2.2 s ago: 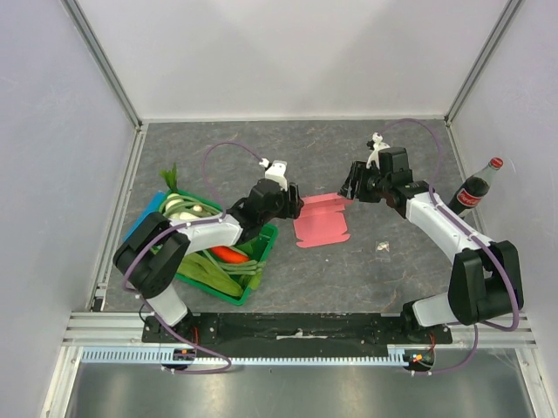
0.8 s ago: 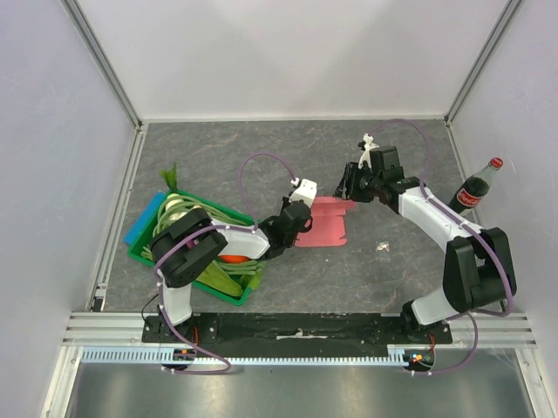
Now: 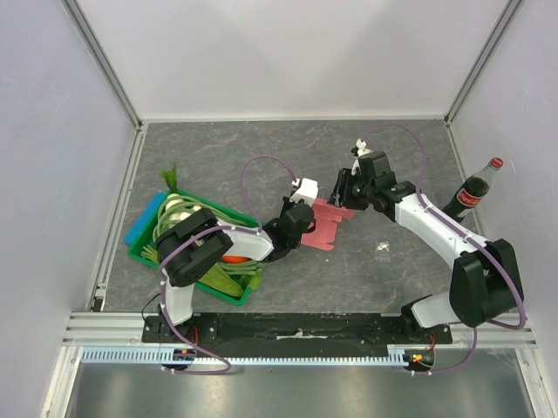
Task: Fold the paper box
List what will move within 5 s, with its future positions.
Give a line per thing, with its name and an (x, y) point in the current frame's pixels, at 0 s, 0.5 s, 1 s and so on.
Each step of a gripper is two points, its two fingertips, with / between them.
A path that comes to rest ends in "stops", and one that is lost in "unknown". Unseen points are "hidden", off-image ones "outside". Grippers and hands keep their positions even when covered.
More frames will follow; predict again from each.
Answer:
robot's right gripper: (329, 201)/(341, 203) (331, 207)/(342, 209) (329, 201)/(340, 204) (329, 201)/(338, 205) (329, 206)/(329, 206) (327, 202)/(334, 210) (349, 217)/(359, 219) (344, 214)/(350, 217) (347, 214)/(352, 217) (342, 211)/(342, 211) (330, 214)/(330, 214)

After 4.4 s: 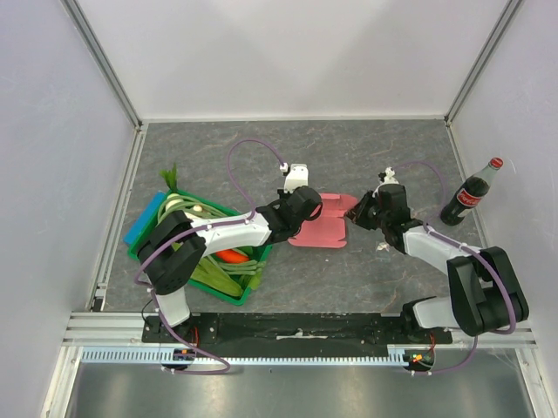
pink paper box: (320, 219) (316, 221) (312, 223) (312, 223) (311, 225) stops
robot's right gripper: (346, 214)/(346, 214) (332, 212)/(332, 212) (332, 212)/(342, 211) (341, 205)/(347, 202) (340, 210)/(340, 210) (334, 219)/(335, 220) (330, 223)/(335, 223) (319, 222)/(327, 219) (326, 224)/(329, 223) (356, 208)/(363, 208) (345, 222)/(352, 220)

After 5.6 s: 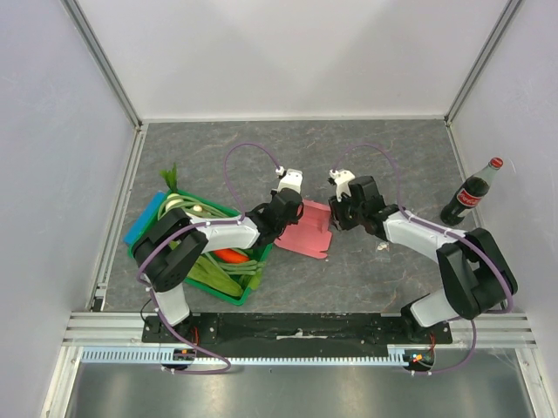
robot's right gripper: (331, 221)/(337, 218) (327, 225)/(334, 221) (329, 215)/(337, 212) (325, 215)/(334, 212) (330, 212)/(331, 211) (332, 210)/(333, 211) (328, 215)/(346, 217) (336, 214)/(362, 216) (323, 203)/(336, 206) (329, 207)/(330, 207) (333, 201)/(350, 200)

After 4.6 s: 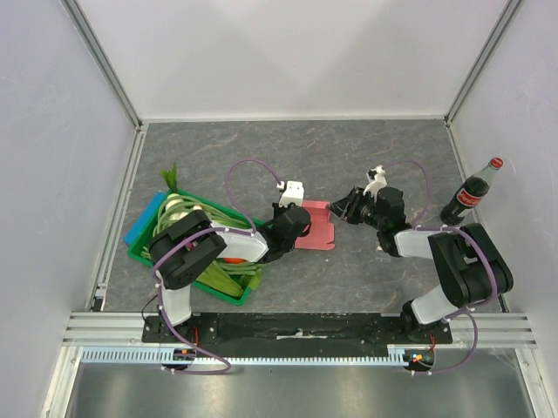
pink paper box: (314, 226) (315, 227) (308, 221) (307, 219) (322, 210) (342, 214) (338, 220) stops
robot's left gripper: (289, 208)/(289, 208) (294, 208)/(294, 208) (287, 211)/(287, 211) (282, 218)/(282, 218) (280, 225)/(302, 220) (271, 218)/(289, 222) (259, 227)/(276, 232) stops
robot's right gripper: (327, 207)/(332, 208) (334, 209)/(352, 208) (325, 224)/(348, 234) (318, 231)/(325, 237) (341, 202)/(341, 202) (347, 201)/(347, 201) (331, 200)/(333, 194) (347, 189)/(379, 178) (387, 243)/(411, 254) (372, 245)/(391, 247) (384, 239)/(390, 240)

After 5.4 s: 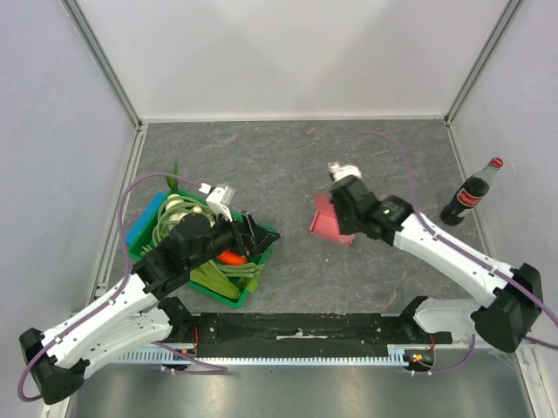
pink paper box: (337, 220) (337, 221) (337, 219) (336, 219) (334, 217) (331, 214) (328, 210) (324, 211) (320, 214) (322, 217) (323, 219)
small clear plastic bag: hidden hidden (340, 232) (340, 232) (339, 230) (335, 226) (333, 218) (330, 219) (327, 221) hidden hidden
robot's left gripper: (258, 229)/(278, 234) (254, 227)/(275, 232) (277, 211)/(297, 213) (301, 193)/(315, 205) (310, 196)/(318, 206) (311, 200)/(311, 201) (309, 196)/(309, 196) (307, 194)/(307, 194) (302, 203)/(302, 203) (306, 208)/(306, 208) (308, 217)/(308, 217)
robot's right gripper: (342, 223)/(347, 222) (331, 223)/(343, 215) (362, 215)/(385, 214) (359, 221)/(370, 220) (359, 214)/(363, 213) (357, 212)/(357, 212) (350, 210)/(350, 210) (349, 206)/(349, 206) (343, 212)/(343, 212) (343, 216)/(343, 216) (340, 217)/(340, 217)

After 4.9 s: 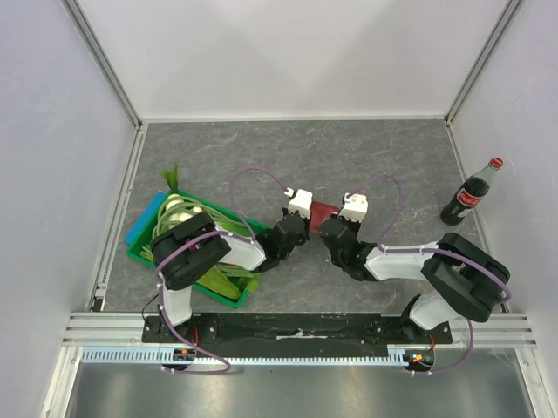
pink paper box: (323, 219) (323, 220) (321, 213) (317, 206) (314, 200) stops
robot's left gripper: (308, 215)/(308, 215) (305, 225)/(310, 227) (283, 213)/(299, 218) (285, 193)/(301, 199) (285, 196)/(297, 202) (284, 187)/(298, 195) (292, 184)/(302, 192) (297, 185)/(300, 188) (295, 182)/(301, 187) (300, 188)/(300, 188) (302, 185)/(302, 185)
robot's right gripper: (340, 217)/(340, 217) (339, 220)/(339, 220) (346, 215)/(346, 215) (344, 208)/(344, 208) (340, 212)/(340, 212) (341, 210)/(352, 207) (335, 208)/(348, 205) (337, 192)/(346, 190) (335, 192)/(342, 190) (338, 190)/(338, 190) (339, 195)/(339, 195)

